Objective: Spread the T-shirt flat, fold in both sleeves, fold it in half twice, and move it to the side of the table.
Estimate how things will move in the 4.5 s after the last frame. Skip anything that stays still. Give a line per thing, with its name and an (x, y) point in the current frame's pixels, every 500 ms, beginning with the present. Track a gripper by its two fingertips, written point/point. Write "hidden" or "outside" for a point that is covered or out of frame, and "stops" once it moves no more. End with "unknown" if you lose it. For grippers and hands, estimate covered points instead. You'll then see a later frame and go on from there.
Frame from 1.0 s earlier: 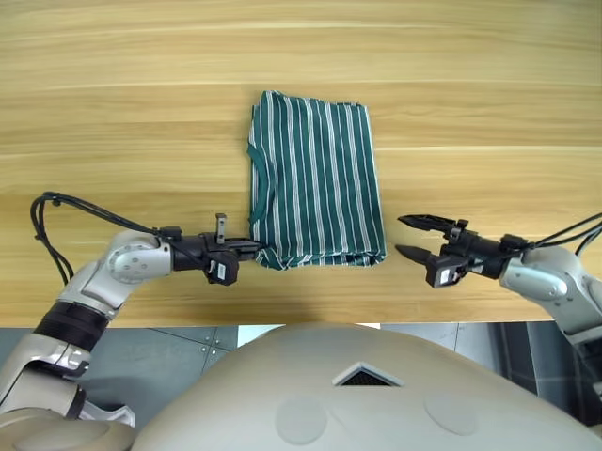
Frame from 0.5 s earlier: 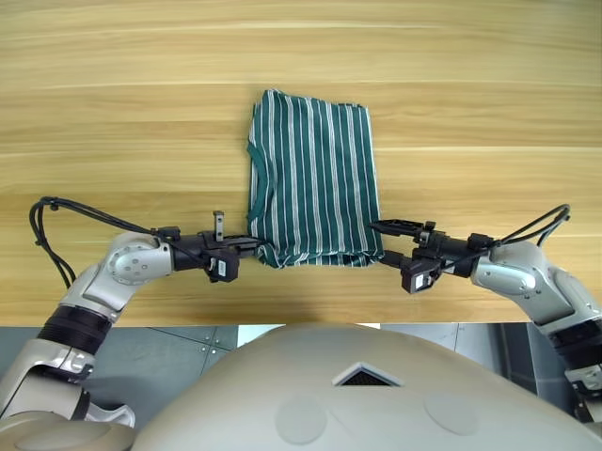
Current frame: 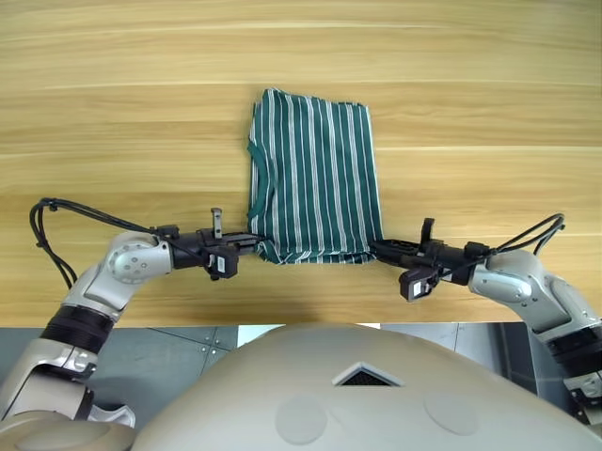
green striped T-shirt: (314, 179) (312, 202) (311, 184) (309, 156) (310, 150) (308, 140) (312, 131) (356, 122) (532, 124) (585, 162)
left gripper: (266, 238)/(263, 242) (270, 270)/(267, 275) (258, 217)/(258, 222) (242, 142)/(245, 149) (246, 135)/(255, 159) (203, 44)/(242, 72) (156, 69)/(203, 76) (117, 88)/(170, 79) (109, 93)/(161, 81) (103, 110)/(154, 95)
right gripper: (369, 243)/(370, 250) (375, 257)/(376, 263) (376, 191)/(376, 198) (375, 105)/(373, 113) (369, 93)/(358, 116) (368, 48)/(339, 94) (363, 58)/(327, 99) (398, 74)/(357, 107) (555, 101)/(515, 128) outside

